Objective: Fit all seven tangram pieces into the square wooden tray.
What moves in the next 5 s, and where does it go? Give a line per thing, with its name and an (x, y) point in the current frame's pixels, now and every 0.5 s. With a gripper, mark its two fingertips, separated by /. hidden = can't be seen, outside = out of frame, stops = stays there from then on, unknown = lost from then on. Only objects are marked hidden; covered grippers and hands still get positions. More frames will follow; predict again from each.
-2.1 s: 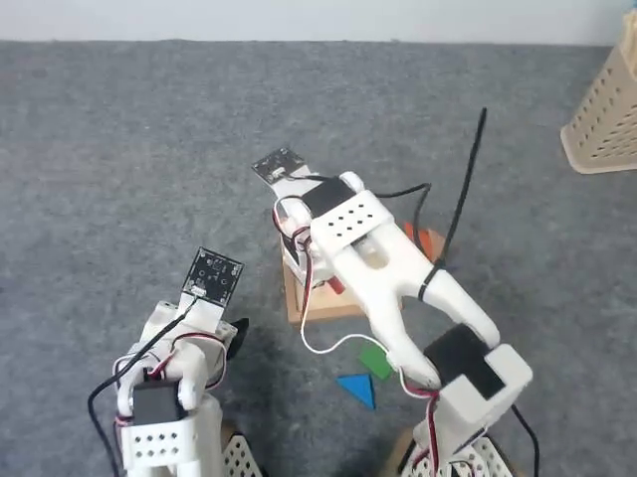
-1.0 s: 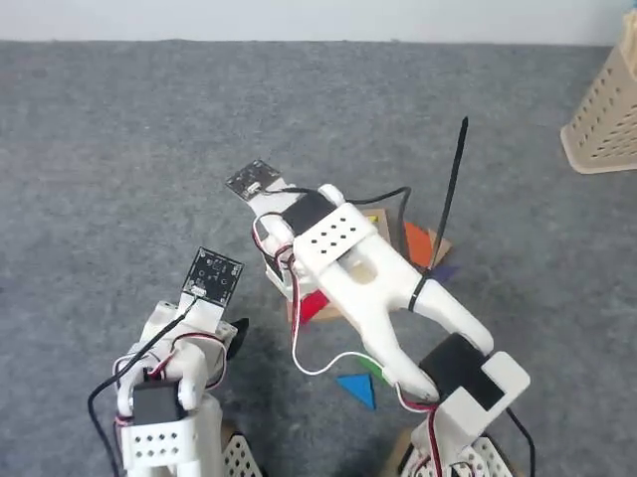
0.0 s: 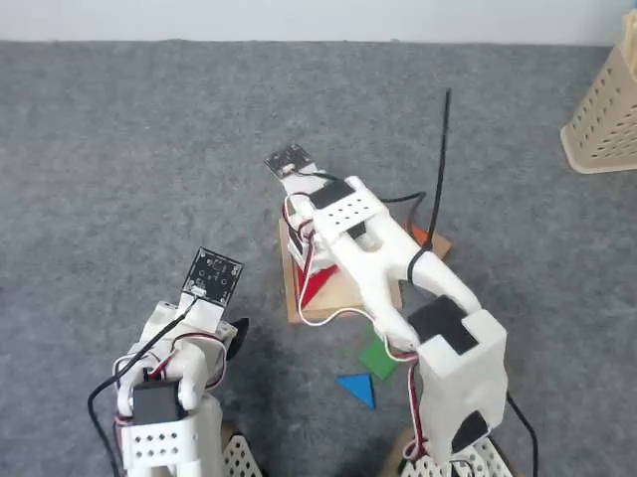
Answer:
orange parallelogram: (420, 244) (420, 244) (420, 244) hidden (420, 244) (420, 244) (420, 244) (420, 244) (420, 244) (422, 244) (364, 245)
tan small triangle: (438, 244) (438, 244) (438, 244) hidden hidden hidden hidden hidden hidden hidden (471, 237)
right gripper: (317, 255)/(329, 246) (338, 246)/(352, 237) (389, 243)/(404, 236) (422, 254)/(437, 248) (413, 237)/(427, 232) (419, 225)/(433, 220) (442, 219)/(456, 215) (436, 227)/(454, 222) (408, 245)/(433, 238) (411, 241)/(433, 236) (353, 245)/(374, 236)

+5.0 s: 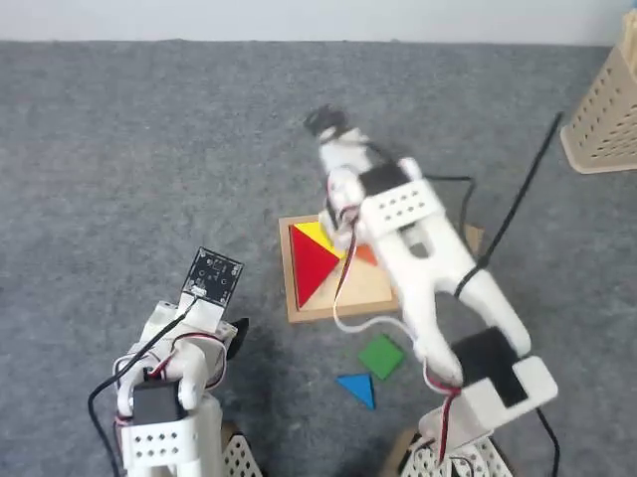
orange parallelogram: (364, 245) hidden hidden hidden hidden hidden hidden hidden (337, 290) (331, 294) (329, 296)
right gripper: (353, 245)/(374, 236) (347, 274)/(363, 258) (350, 295)/(354, 273) (343, 301)/(344, 279) (338, 302)/(338, 280) (339, 302)/(339, 278) (342, 299)/(345, 276) (346, 291)/(354, 274) (350, 284)/(362, 272) (334, 289)/(344, 277) (322, 298)/(332, 286)

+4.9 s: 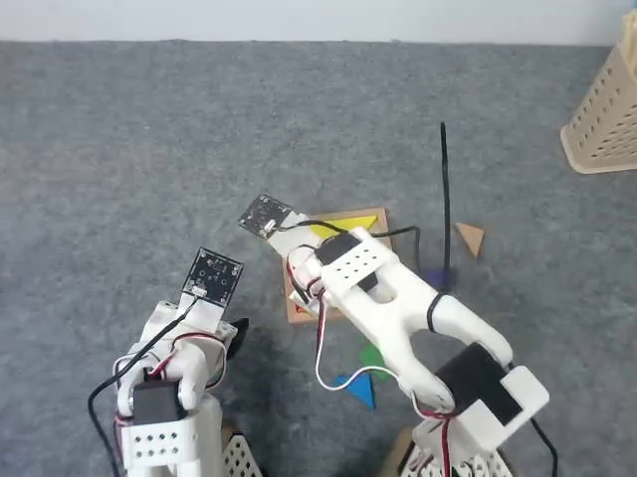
tan small triangle: (471, 237) (471, 237) (471, 237) (471, 237) hidden hidden hidden hidden hidden (339, 275) (339, 275)
right gripper: (318, 301)/(328, 289) (336, 285)/(347, 274) (462, 238)/(484, 231) (462, 241)/(483, 223) (464, 244)/(479, 230) (465, 243)/(479, 230) (453, 238)/(466, 224) (365, 248)/(374, 231) (353, 266)/(355, 247) (342, 279)/(339, 260) (342, 280)/(339, 260)

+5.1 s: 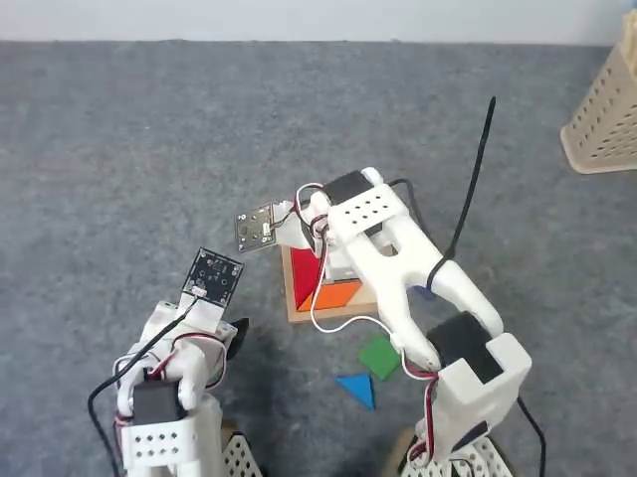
green square: (381, 357) (381, 357) (381, 357) (381, 357) (381, 357) hidden (388, 346) (405, 337) (420, 332) stops
right gripper: (342, 280)/(339, 259) (350, 267)/(360, 247) (357, 271)/(369, 252) (363, 275)/(378, 257) (368, 329)/(384, 308) (368, 368)/(384, 343) (369, 358)/(390, 333) (388, 336)/(413, 315) (404, 325)/(431, 305) (394, 343)/(419, 321) (401, 340)/(426, 319)

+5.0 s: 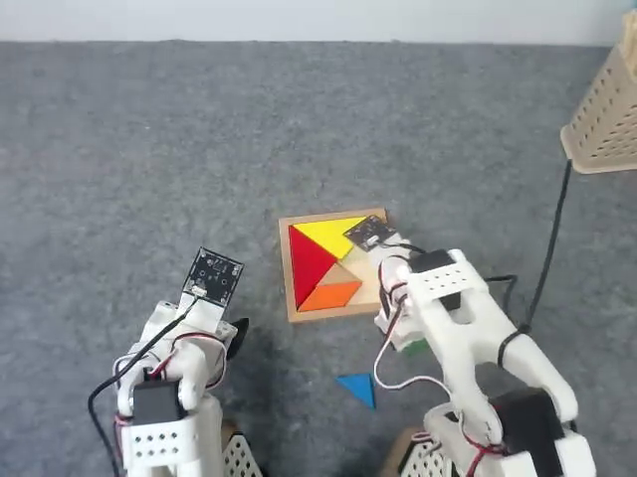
green square: (416, 333) hidden (366, 255) (365, 258) (369, 258) (370, 258) (370, 258) (364, 259) (361, 259) (360, 259) hidden
right gripper: (401, 340)/(426, 319) (396, 302)/(421, 281) (373, 271)/(397, 250) (352, 266)/(375, 244) (352, 266)/(376, 243) (355, 260)/(378, 238) (356, 260)/(375, 242) (346, 262)/(361, 248) (363, 257)/(377, 245) (350, 261)/(364, 249) (358, 274)/(373, 261)

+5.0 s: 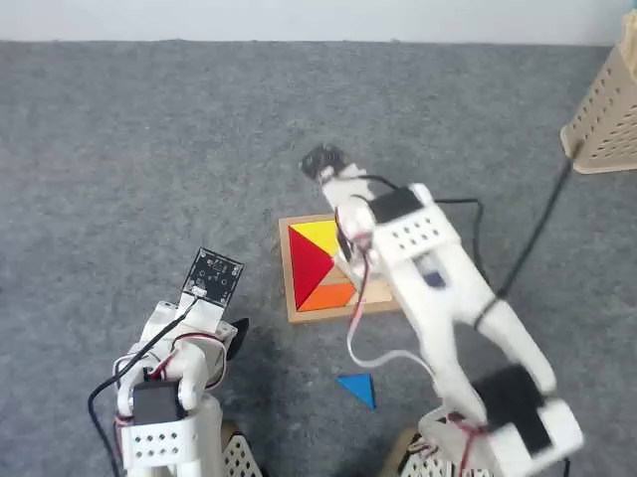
blue small triangle: (359, 388) (360, 388) (361, 389) (354, 402) (352, 405) stops
right gripper: (358, 274)/(373, 261) (359, 328)/(369, 310) (359, 382)/(365, 358) (358, 388)/(363, 363) (364, 376)/(373, 352) (357, 380)/(367, 357) (347, 389)/(356, 365) (339, 398)/(347, 374) (337, 410)/(343, 387) (337, 415)/(341, 391) (352, 386)/(359, 363)

